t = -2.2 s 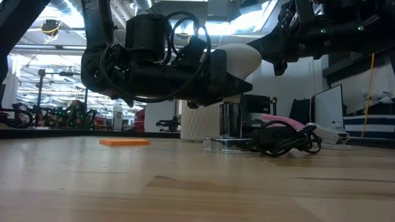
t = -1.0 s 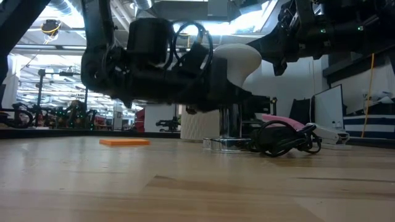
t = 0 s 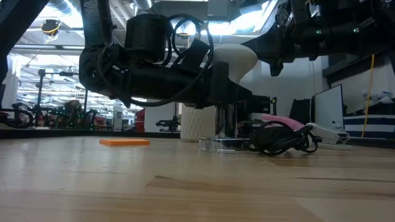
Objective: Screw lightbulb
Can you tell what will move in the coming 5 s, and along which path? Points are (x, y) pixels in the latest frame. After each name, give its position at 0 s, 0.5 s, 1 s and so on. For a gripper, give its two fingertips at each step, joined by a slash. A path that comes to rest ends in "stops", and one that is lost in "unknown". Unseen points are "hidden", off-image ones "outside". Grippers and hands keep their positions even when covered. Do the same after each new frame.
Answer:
white light bulb: (231, 72) (225, 72) (225, 72) (235, 70) (236, 70) (236, 70) (239, 67) (239, 63) (238, 58) (238, 54) (227, 39)
chrome lamp socket base: (225, 131) (210, 130) (210, 130) (220, 131) (220, 131) (219, 131) (224, 131) stops
bundled black power cord: (283, 139) (270, 139) (270, 139) (283, 139) (283, 139) (283, 139) (292, 140) (296, 140) stops
robot's left gripper: (239, 98)/(251, 96) (237, 98)/(249, 96) (237, 97)/(250, 96) (252, 95)/(266, 93) (254, 92)/(267, 91) (254, 88)/(267, 88) (255, 84)/(264, 84) (253, 83)/(262, 82) (253, 76)/(261, 75) (253, 73)/(262, 72) (247, 58)/(256, 56)
robot's right gripper: (239, 60)/(239, 60) (239, 61)/(239, 61) (239, 60)/(239, 60) (235, 55)/(235, 55) (235, 56)/(235, 56) (235, 56)/(235, 56) (235, 52)/(235, 52) (235, 47)/(235, 47) (235, 41)/(234, 43) (235, 32)/(234, 37) (240, 15)/(239, 20)

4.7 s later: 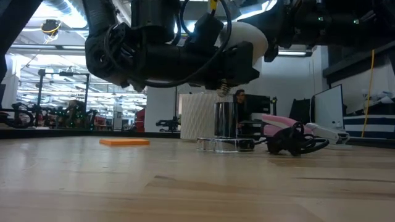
white light bulb: (238, 52) (219, 31) (201, 9) (196, 16) (191, 24) (180, 58) (177, 101) (162, 99) (155, 104) (160, 121) (164, 125)
robot's left gripper: (251, 71)/(260, 70) (240, 53)/(250, 52) (205, 31)/(216, 29) (190, 24)/(201, 22) (191, 40)/(203, 39) (197, 85)/(209, 83) (171, 145)/(183, 144) (154, 125)/(165, 123) (144, 132)/(152, 129) stops
robot's right gripper: (237, 27)/(235, 32) (242, 11)/(241, 16) outside (255, 2)/(256, 6) (254, 9)/(254, 12) (254, 10)/(254, 13) (253, 13)/(254, 16) (253, 15)/(254, 18) (253, 18)/(253, 21) stops

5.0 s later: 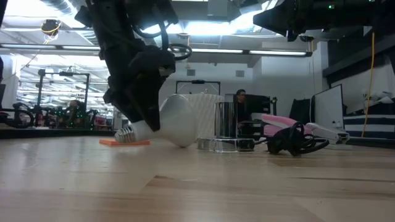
white light bulb: (164, 125) (165, 125) (164, 125) (163, 125) (165, 122) (173, 106) (181, 89) (190, 67) (199, 45) (212, 44) (227, 53)
robot's left gripper: (146, 132)/(155, 129) (143, 147)/(151, 147) (143, 145)/(151, 144) (144, 146)/(153, 143) (146, 144)/(154, 142) (154, 128)/(162, 124) (175, 107)/(183, 100) (200, 68)/(209, 61) (198, 58)/(205, 50) (222, 67)/(229, 59) (238, 78)/(245, 71)
robot's right gripper: (253, 18)/(253, 21) (253, 17)/(253, 20) (253, 17)/(253, 20) (253, 20)/(253, 23) (253, 20)/(253, 23) (253, 20)/(253, 22) (253, 20)/(253, 22) (253, 20)/(253, 23) (253, 20)/(253, 23) (254, 16)/(253, 19) (257, 9)/(255, 14)

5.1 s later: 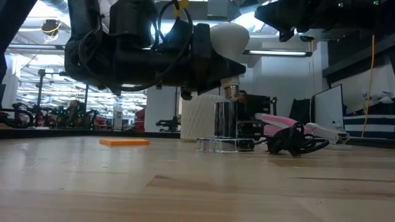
white light bulb: (230, 54) (230, 60) (227, 63) (226, 64) (231, 62) (232, 62) (232, 62) (232, 62) (231, 63) (231, 63) (231, 68)
robot's left gripper: (238, 78)/(245, 71) (237, 81)/(244, 76) (236, 83)/(243, 78) (232, 88)/(238, 83) (238, 86)/(245, 82) (239, 88)/(245, 84) (239, 89)/(245, 85) (239, 86)/(245, 82) (238, 77)/(245, 73) (236, 89)/(243, 85) (235, 93)/(242, 90)
robot's right gripper: (257, 10)/(255, 14) (258, 13)/(255, 17) (260, 19)/(257, 23) (261, 18)/(258, 22) (261, 17)/(258, 21) (261, 18)/(258, 22) (261, 19)/(258, 23) (262, 22)/(258, 26) (262, 22)/(258, 25) (262, 22)/(258, 25) (258, 17)/(255, 22)

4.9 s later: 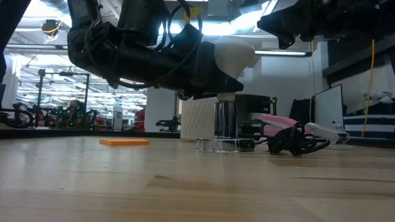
robot's left gripper: (235, 92)/(242, 89) (235, 94)/(242, 91) (235, 95)/(242, 92) (234, 98)/(241, 95) (231, 105)/(238, 102) (230, 105)/(239, 103) (225, 105)/(238, 102) (215, 93)/(227, 91) (196, 73)/(200, 69) (209, 46)/(211, 42) (214, 38)/(214, 38)
robot's right gripper: (261, 20)/(258, 24) (236, 22)/(234, 27) (220, 39)/(219, 42) (221, 42)/(219, 45) stops

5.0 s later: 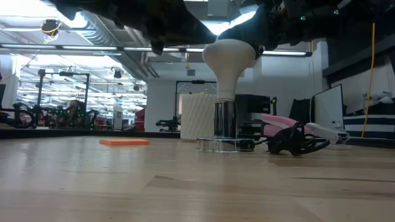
robot's left gripper: (214, 38)/(214, 38) (212, 45)/(212, 45) (207, 48)/(207, 48) (201, 55)/(201, 55) (203, 36)/(203, 36) (216, 42)/(216, 42) (212, 48)/(212, 48) (204, 66)/(204, 66) (204, 57)/(204, 57) (204, 56)/(204, 56) (206, 54)/(206, 54)

